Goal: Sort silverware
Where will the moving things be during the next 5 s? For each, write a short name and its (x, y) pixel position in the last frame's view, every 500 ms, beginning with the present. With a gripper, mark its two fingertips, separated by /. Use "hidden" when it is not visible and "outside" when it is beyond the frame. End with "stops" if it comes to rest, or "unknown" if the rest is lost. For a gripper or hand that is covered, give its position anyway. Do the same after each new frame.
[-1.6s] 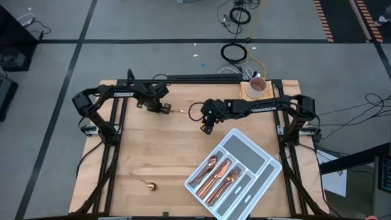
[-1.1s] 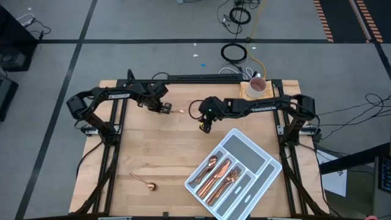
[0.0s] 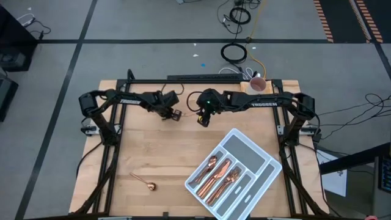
copper knife: (180, 116) (184, 122) (187, 129) (189, 130) (191, 131) (194, 133) (195, 133) (195, 133) (196, 133) (196, 132) (195, 129)
robot's left gripper: (170, 117)/(170, 117) (183, 130)/(183, 130) (181, 131)/(181, 131) (177, 122)/(177, 122) (187, 127)/(187, 127) (190, 128)/(190, 128) (158, 119)/(158, 119) (151, 119)/(151, 119) (145, 120)/(145, 120) (144, 118)/(144, 118) (143, 117)/(143, 117)
robot's right gripper: (196, 112)/(200, 106) (198, 115)/(202, 108) (201, 126)/(204, 120) (197, 129)/(197, 121) (213, 134)/(211, 126) (209, 130)/(206, 122) (195, 133)/(193, 126) (186, 138)/(184, 131) (191, 138)/(191, 138) (189, 132)/(189, 132) (190, 134)/(190, 134)

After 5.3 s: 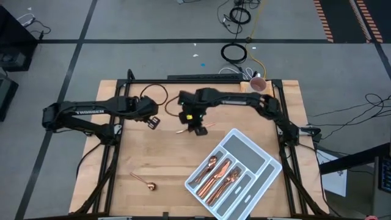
robot's left gripper: (149, 114)/(149, 114) (155, 112)/(155, 112) (157, 111)/(157, 111) (155, 116)/(156, 116) stops
robot's right gripper: (190, 133)/(189, 132) (187, 124)/(187, 123) (189, 133)/(188, 124) (192, 135)/(192, 128) (193, 131)/(193, 130) (188, 127)/(188, 127) (185, 128)/(185, 127) (188, 136)/(189, 127) (199, 138)/(201, 129) (200, 138)/(203, 130) (201, 133)/(202, 132)

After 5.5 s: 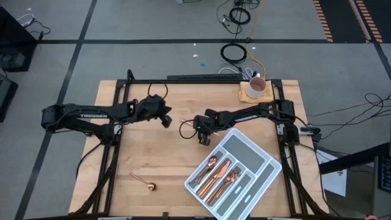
robot's left gripper: (171, 108)/(171, 109) (180, 113)/(180, 114) (185, 119)/(185, 119) (181, 119)/(181, 120) (179, 124)/(179, 124) (178, 124)/(178, 124) (174, 125)/(174, 125) (174, 125)/(174, 125) (174, 124)/(174, 124) (175, 124)/(175, 124) (173, 112)/(173, 113)
robot's right gripper: (205, 130)/(205, 130) (199, 129)/(199, 129) (198, 129)/(198, 129) (201, 122)/(201, 122) (207, 118)/(207, 118) (207, 119)/(207, 119) (210, 120)/(210, 120) (214, 136)/(214, 128) (211, 136)/(213, 129) (212, 132)/(212, 131) (210, 130)/(210, 130)

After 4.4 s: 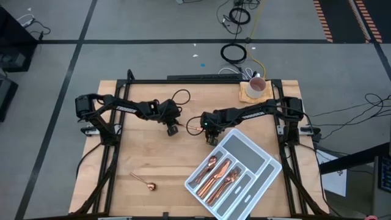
copper knife: (197, 128) (197, 128) (200, 126) (208, 132) (218, 155) (221, 168) (219, 174) (217, 176) stops
robot's left gripper: (174, 124)/(174, 124) (175, 115)/(175, 116) (167, 107)/(167, 108) (164, 108)/(164, 109) (164, 108)/(164, 109) (163, 109)/(163, 110) (163, 109)/(163, 110) (163, 109)/(163, 110) (163, 109)/(163, 110) (163, 109)/(163, 110) (166, 107)/(166, 108)
robot's right gripper: (212, 131)/(212, 131) (210, 130)/(210, 130) (209, 126)/(209, 126) (221, 131)/(221, 131) (234, 149)/(234, 149) (238, 156)/(238, 156) (234, 160)/(234, 160) (227, 166)/(226, 165) (229, 167)/(226, 163) (225, 166)/(223, 161) (223, 167)/(222, 162)

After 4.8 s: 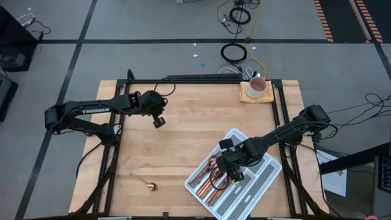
copper spoon: (144, 182) (144, 182) (144, 182) (144, 182) (144, 182) (144, 182) (144, 182) (144, 182) (144, 182) (145, 182) (154, 174)
robot's left gripper: (163, 109)/(164, 110) (168, 106)/(169, 106) (168, 106)/(169, 107) (168, 106)/(169, 106) (172, 134)/(172, 135) (157, 176)/(156, 177) (151, 183)/(148, 186) (157, 182)/(151, 187) (157, 182)/(151, 187) (156, 185)/(151, 187) (160, 183)/(160, 183)
robot's right gripper: (224, 166)/(223, 161) (223, 167)/(222, 162) (219, 168)/(219, 163) (221, 166)/(221, 161) (223, 167)/(222, 159) (224, 164)/(224, 156) stops

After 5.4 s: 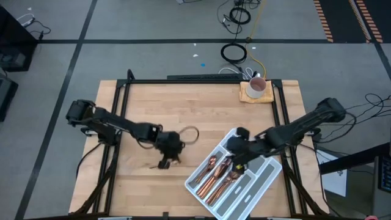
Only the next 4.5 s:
copper spoon: (166, 164) (178, 149) (190, 146) (199, 156) (207, 166) stops
robot's left gripper: (178, 161)/(178, 161) (186, 137)/(186, 137) (197, 131)/(197, 131) (204, 146)/(204, 146) (216, 153)/(216, 153) (213, 153)/(213, 153) (212, 157)/(213, 160) (215, 137)/(214, 141) (59, 116)/(54, 125) (96, 84)/(94, 91)
robot's right gripper: (225, 158)/(227, 150) (245, 138)/(248, 131) (247, 134)/(251, 127) (247, 132)/(251, 125) (247, 132)/(251, 125) (248, 136)/(251, 128) (249, 140)/(252, 132) (253, 158)/(251, 148) (317, 147)/(306, 138) (310, 131)/(300, 122)

